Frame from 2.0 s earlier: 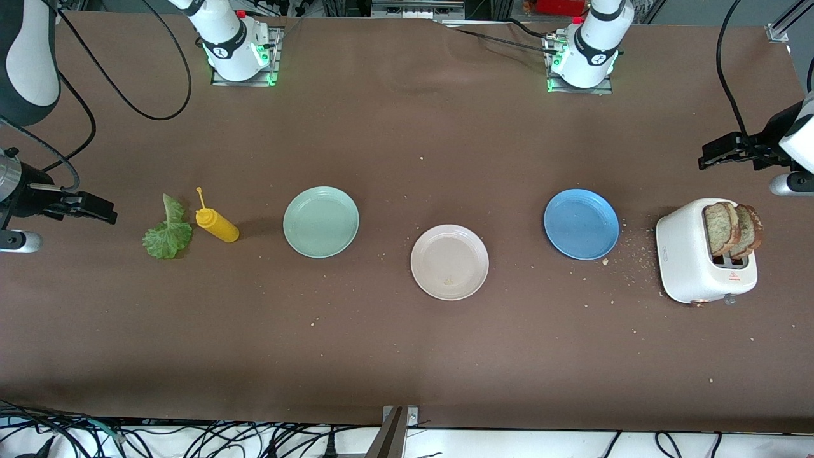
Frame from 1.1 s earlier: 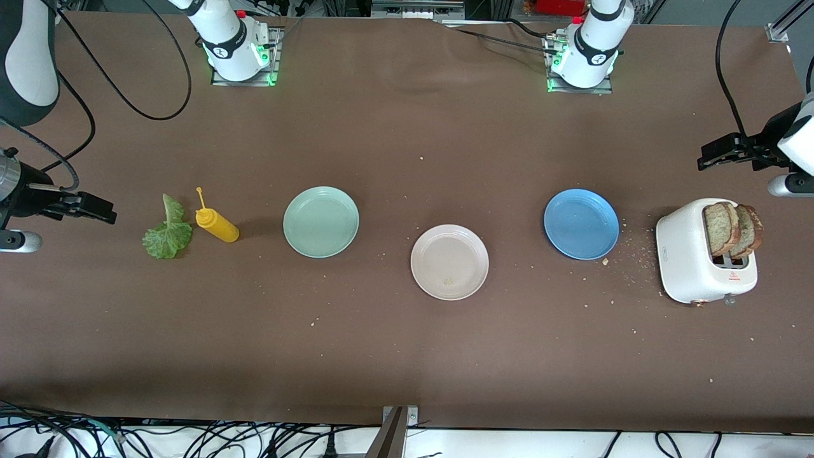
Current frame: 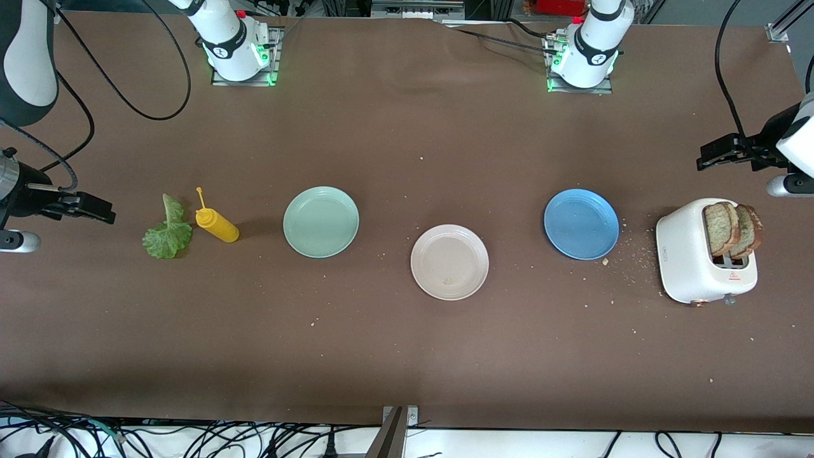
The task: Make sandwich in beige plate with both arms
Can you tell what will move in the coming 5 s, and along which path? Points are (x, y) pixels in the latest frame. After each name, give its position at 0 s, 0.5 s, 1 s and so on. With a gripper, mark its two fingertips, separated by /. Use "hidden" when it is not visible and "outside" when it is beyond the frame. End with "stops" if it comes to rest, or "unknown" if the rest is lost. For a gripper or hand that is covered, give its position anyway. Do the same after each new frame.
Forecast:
robot's left gripper: (700, 165)/(750, 165) (700, 165)/(750, 165) (700, 165)/(750, 165) (699, 165)/(750, 165) (699, 165)/(749, 165) (699, 165)/(749, 166) (698, 166)/(748, 166) (694, 167)/(744, 167) (692, 167)/(742, 168) (685, 171)/(734, 173) (685, 174)/(734, 175)

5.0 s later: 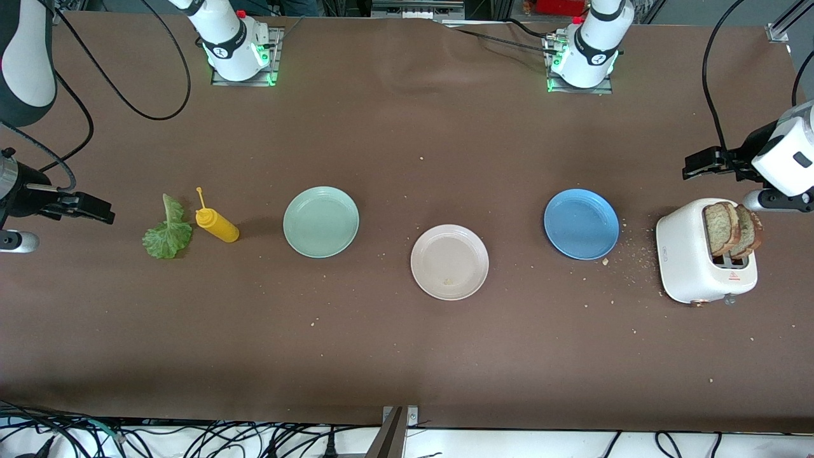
bread slice: (720, 228) (720, 228) (720, 228) (720, 228) (720, 228) (720, 228) (720, 228) (720, 228) (720, 228) (724, 226) (744, 223)
robot's left gripper: (686, 174)/(735, 175) (686, 174)/(736, 175) (694, 175)/(744, 178) (706, 186)/(754, 190) (722, 213)/(767, 215) (722, 227)/(765, 229) (712, 232)/(753, 233) (705, 232)/(745, 234) (707, 232)/(730, 233) (726, 230)/(732, 230) (764, 219)/(768, 219)

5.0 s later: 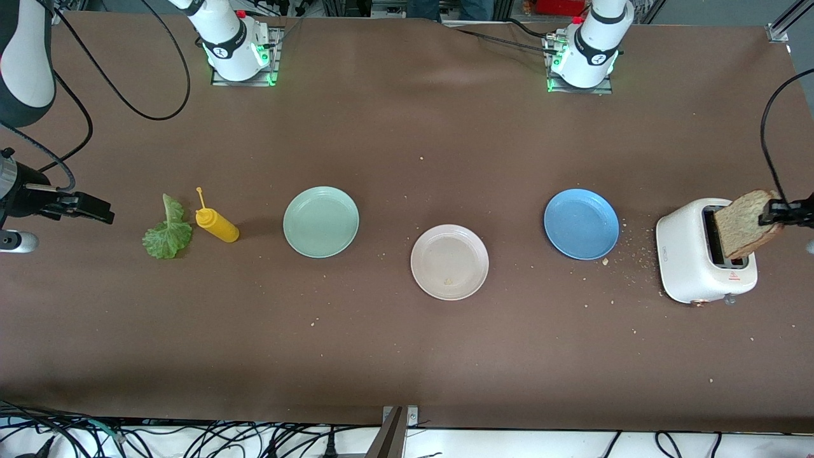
bread slice: (747, 224) (703, 213) (584, 217) (515, 226) (447, 235) (440, 241) (442, 243) stops
robot's left gripper: (761, 220)/(765, 221) (722, 212)/(726, 214) (601, 219)/(602, 221) (502, 224)/(503, 225) (442, 238)/(443, 239) (447, 243)/(449, 244) (447, 243)/(454, 246) (457, 253)/(476, 261) (499, 267)/(525, 274) (584, 256)/(616, 261) (636, 239)/(676, 244)

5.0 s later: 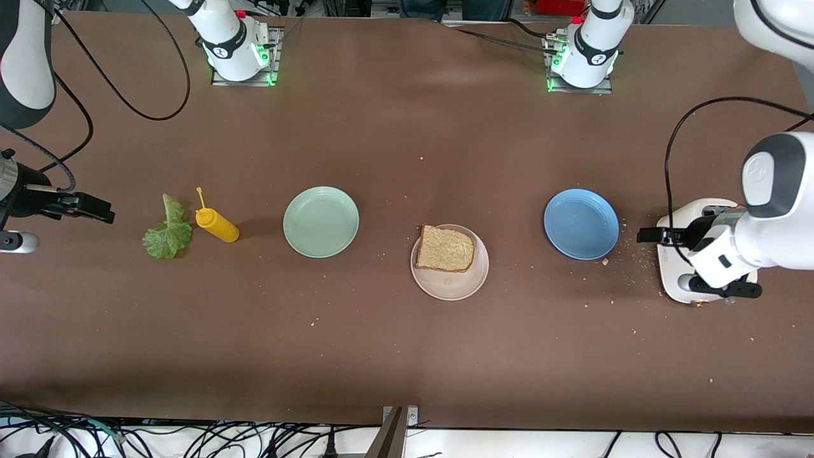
yellow mustard bottle: (216, 225) (216, 225) (216, 225) (216, 225) (216, 225) (216, 225) (216, 225) (216, 227) (220, 240) (229, 261) (257, 276)
robot's left gripper: (639, 237)/(679, 242) (665, 203)/(708, 208) (699, 175)/(750, 178) (711, 168)/(765, 170) (711, 165)/(765, 166) (708, 164)/(762, 166) (706, 165)/(759, 166) stops
robot's right gripper: (62, 215)/(109, 218) (62, 215)/(109, 218) (85, 220)/(129, 215) (102, 225)/(129, 198) (141, 225)/(155, 191) (172, 237)/(178, 203) (198, 242)/(202, 209) (216, 248)/(220, 215) (228, 243)/(230, 229) (234, 265)/(235, 259) (251, 280)/(252, 277)

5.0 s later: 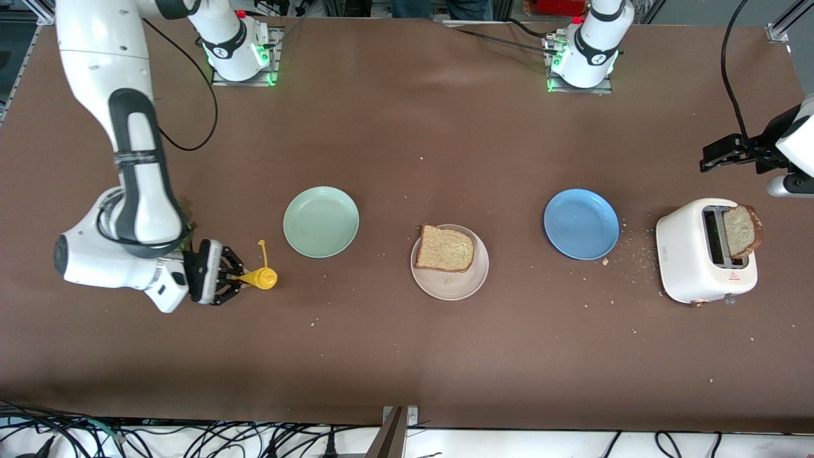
yellow mustard bottle: (259, 277) (313, 278) (341, 264) (360, 253) (374, 244) (375, 243) (343, 260) (280, 284) (232, 272) (217, 254) (220, 234)
robot's right gripper: (254, 281)/(254, 277) (286, 280)/(287, 277) (323, 266)/(324, 263) (356, 247)/(357, 245) (370, 238)/(370, 236) (370, 242)/(370, 240) (324, 262)/(325, 259) (240, 279)/(242, 275) (207, 271)/(209, 267) (222, 253)/(223, 249) (226, 236)/(227, 233)

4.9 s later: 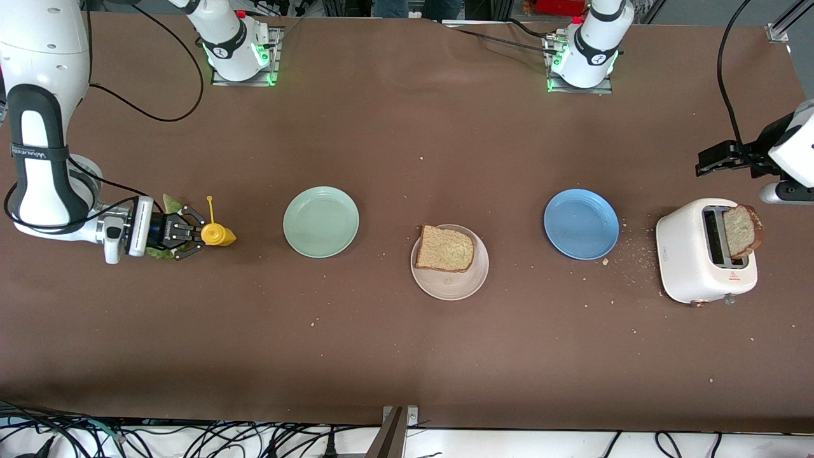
robot's right gripper: (225, 238)/(225, 235) (234, 237)/(235, 233) (240, 240)/(242, 233) (231, 251)/(236, 228) (194, 248)/(199, 223) (139, 249)/(146, 219) (89, 243)/(109, 209) (90, 236)/(122, 214) (117, 236)/(149, 219) (137, 234)/(168, 220) (147, 229)/(176, 216)

